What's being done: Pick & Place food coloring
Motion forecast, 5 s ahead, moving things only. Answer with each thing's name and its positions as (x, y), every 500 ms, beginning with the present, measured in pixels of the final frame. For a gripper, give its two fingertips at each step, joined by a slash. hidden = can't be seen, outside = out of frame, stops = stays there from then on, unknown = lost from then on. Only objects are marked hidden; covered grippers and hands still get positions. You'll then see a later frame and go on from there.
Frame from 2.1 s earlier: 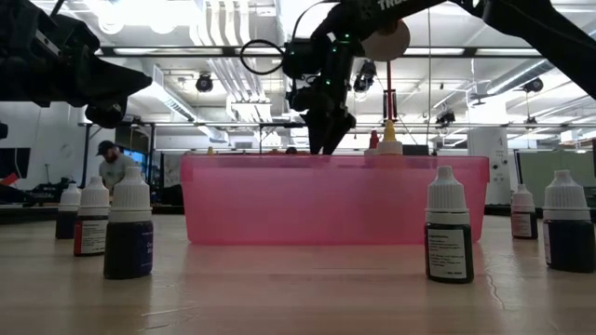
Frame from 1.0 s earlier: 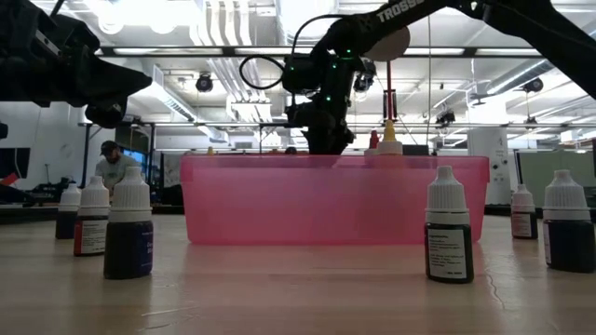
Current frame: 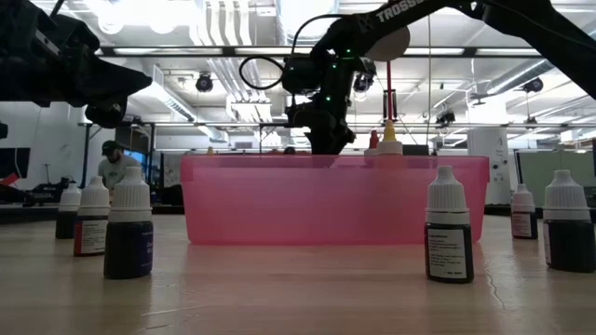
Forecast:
orange squeeze bottle: hidden hidden hidden (327, 109) (328, 101) (330, 94) (336, 93) (366, 118) (395, 144) (410, 172) (404, 179)
robot's right gripper: (315, 174)/(319, 174) (317, 152)/(321, 153) (325, 119)/(328, 122) (324, 87)/(327, 91) (325, 61)/(327, 68) (332, 39)/(333, 49) (329, 66)/(334, 76) (345, 93)/(352, 102) (389, 105)/(395, 112) (402, 131)/(407, 136) (402, 140)/(407, 146)

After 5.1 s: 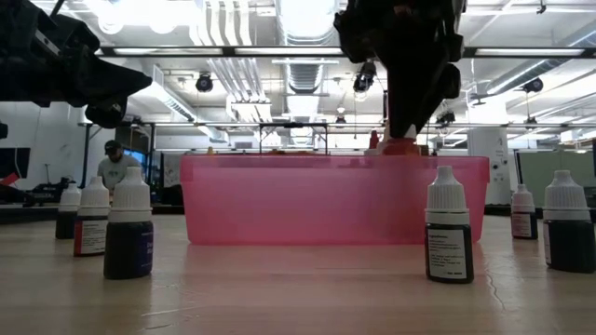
robot's right gripper: (398, 139)/(403, 145) (407, 150)/(414, 156) (398, 123)/(406, 134) (375, 81)/(385, 96) (370, 35)/(380, 53) (452, 18)/(445, 40) (528, 66)/(515, 82) (513, 139)/(508, 145) (510, 166)/(505, 171) (520, 187)/(512, 189) (522, 196)/(513, 197)

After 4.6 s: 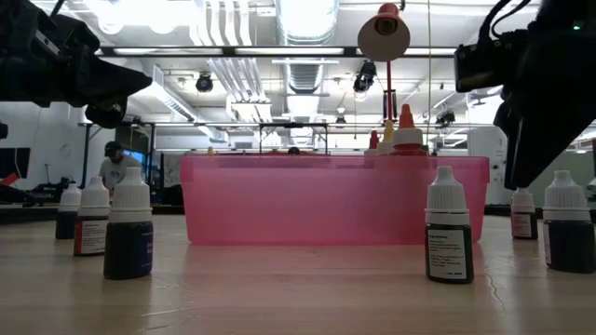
small pink-labeled dropper bottle: (523, 213) (523, 213) (523, 213) (523, 213) (523, 214) (525, 206) (527, 155) (485, 72) (394, 44) (316, 71) (275, 126)
robot's right gripper: (520, 189)/(511, 190) (524, 199)/(515, 200) (534, 218)/(522, 216) (532, 218)/(519, 217) (528, 218)/(521, 217) (526, 216)/(522, 216) (532, 155)/(527, 157) (487, 67)/(484, 72) (393, 38)/(392, 43) (311, 70)/(311, 73) (270, 129)/(271, 131)

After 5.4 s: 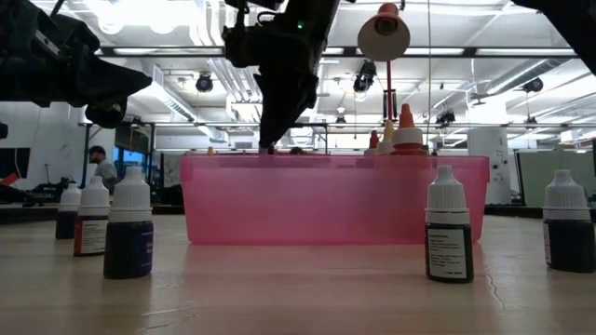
robot's right gripper: (264, 147)/(266, 147) (271, 182)/(272, 182) (273, 199)/(275, 199) (276, 207)/(278, 207) (275, 207)/(280, 207) (271, 172)/(277, 175) (282, 104)/(285, 111) (343, 49)/(339, 62) (485, 27)/(467, 45) outside outside

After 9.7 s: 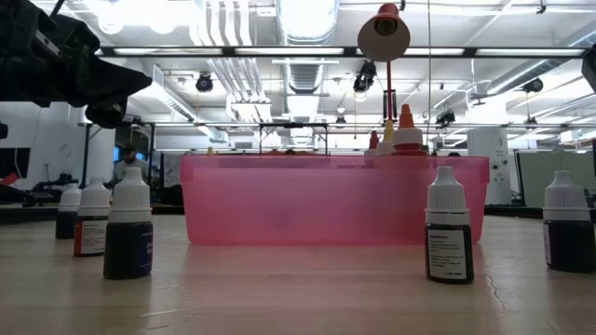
small dark dropper bottle: hidden hidden (563, 33) (487, 38) (383, 56) (321, 97) (309, 132) hidden hidden hidden hidden
robot's right gripper: outside outside outside (485, 32)/(482, 40) (378, 49)/(378, 56) (313, 100)/(314, 104) (308, 146)/(308, 148) (293, 172)/(294, 172) (296, 190)/(297, 190) (291, 205)/(292, 205) (291, 208)/(293, 207)

